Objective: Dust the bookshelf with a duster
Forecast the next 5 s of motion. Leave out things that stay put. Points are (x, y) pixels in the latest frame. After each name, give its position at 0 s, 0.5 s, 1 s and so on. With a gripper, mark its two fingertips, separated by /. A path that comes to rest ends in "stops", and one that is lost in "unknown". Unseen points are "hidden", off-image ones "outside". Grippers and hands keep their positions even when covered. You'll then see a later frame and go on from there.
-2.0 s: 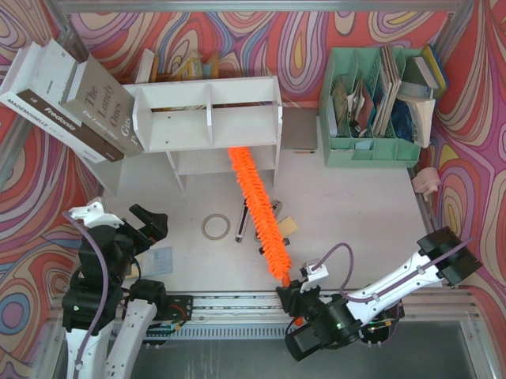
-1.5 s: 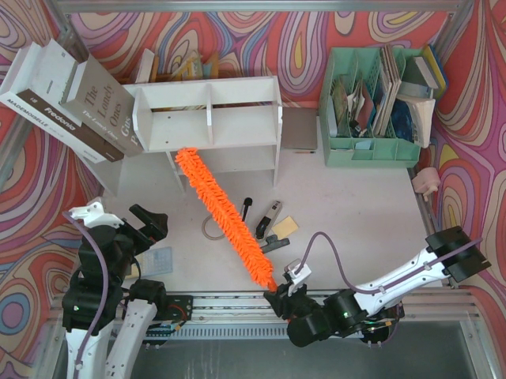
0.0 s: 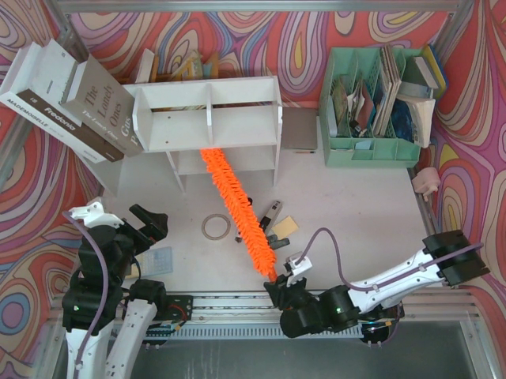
orange fluffy duster: (247, 227) (243, 222) (232, 225) (222, 226) (217, 222) (218, 219) (213, 217) (223, 213) (244, 209) (217, 215) (234, 210)
robot's right gripper: (266, 284)/(272, 281) (249, 283)/(256, 279) (257, 276)/(263, 273) (241, 285)/(248, 281) (239, 279)/(246, 276) (234, 276)/(241, 273) (229, 274)/(236, 272) (227, 273)/(234, 271) (247, 266)/(254, 266) (229, 273)/(236, 272) (250, 266)/(258, 267)

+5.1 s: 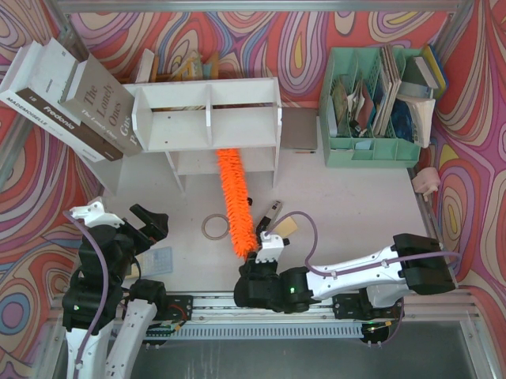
orange fluffy duster: (239, 209) (216, 215) (243, 210) (261, 206) (265, 204) (268, 202) (270, 198) (245, 209) (211, 217) (211, 220) (211, 224)
robot's right gripper: (241, 269)/(249, 268) (228, 274)/(235, 272) (246, 267)/(254, 267) (259, 263)/(266, 264) (261, 256)/(268, 257) (264, 261)/(271, 261) (265, 253)/(272, 254) (245, 267)/(252, 266) (226, 277)/(233, 275) (250, 272)/(257, 271) (234, 284)/(241, 281)

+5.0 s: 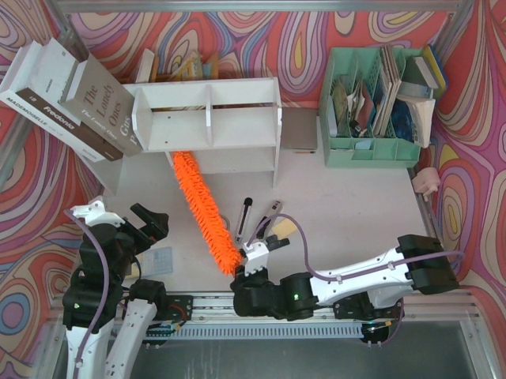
orange fluffy duster: (211, 224) (212, 233) (216, 239) (222, 232) (219, 239) (219, 246) (223, 248) (227, 245) (243, 237) (253, 230) (243, 230)
robot's right gripper: (232, 285)/(239, 282) (243, 303)/(250, 299) (247, 300)/(254, 295) (253, 294)/(260, 289) (251, 298)/(258, 293) (253, 304)/(260, 300) (252, 310)/(259, 306) (254, 303)/(260, 299) (266, 292)/(274, 290) (253, 294)/(260, 291) (249, 285)/(257, 284)

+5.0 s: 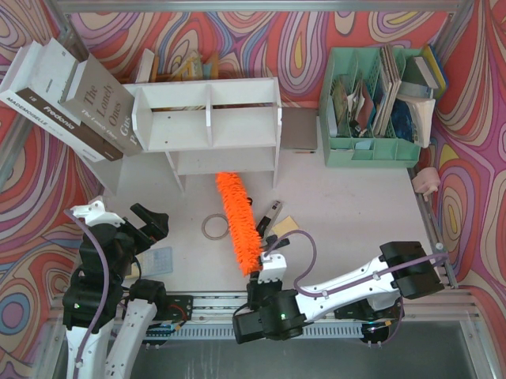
orange fluffy duster: (243, 230) (229, 231) (225, 230) (243, 226) (262, 222) (266, 221) (257, 223) (218, 232) (211, 229) (212, 226) (212, 221)
robot's right gripper: (250, 285)/(257, 284) (239, 286)/(246, 284) (239, 283)/(246, 282) (267, 273)/(274, 274) (263, 276)/(270, 277) (257, 275)/(264, 277) (256, 276)/(263, 277) (229, 288)/(236, 286) (224, 286)/(231, 284) (224, 275)/(231, 273) (226, 282)/(233, 280)

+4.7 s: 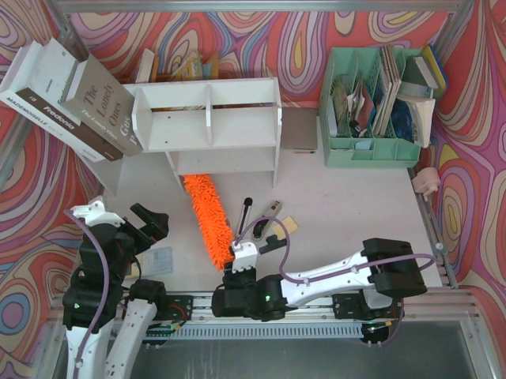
orange fluffy duster: (213, 223) (211, 219) (248, 212) (255, 213) (223, 221) (220, 233) (231, 233) (226, 231) (232, 220) (235, 207) (235, 232)
robot's right gripper: (225, 278)/(232, 277) (223, 276)/(230, 274) (249, 268)/(256, 268) (265, 267)/(272, 267) (230, 277)/(237, 274) (240, 288)/(247, 284) (264, 281)/(270, 275) (270, 274)/(274, 266) (280, 262)/(285, 255) (285, 254)/(290, 247) (279, 274)/(284, 267)

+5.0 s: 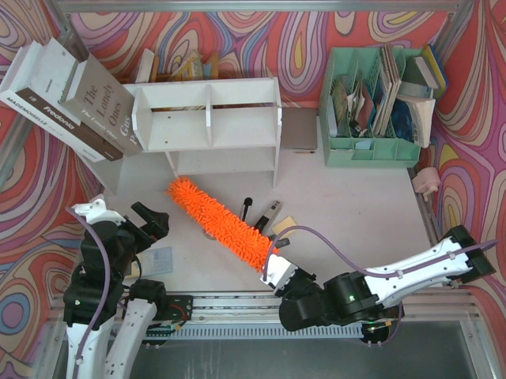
orange fluffy duster: (235, 233) (202, 227) (185, 218) (158, 214) (145, 210) (161, 209) (155, 212) (175, 210) (175, 215) (174, 216) (147, 221)
robot's left gripper: (142, 227)/(166, 214) (135, 229)/(160, 213) (118, 237)/(141, 218) stops
robot's right gripper: (279, 274)/(284, 267) (239, 277)/(245, 271) (206, 269)/(213, 266) (172, 267)/(180, 264) (151, 266)/(159, 263) (179, 259)/(187, 258) (160, 267)/(168, 264) (182, 261)/(190, 261) (186, 273)/(194, 273) (185, 269)/(193, 268) (160, 274)/(168, 271)

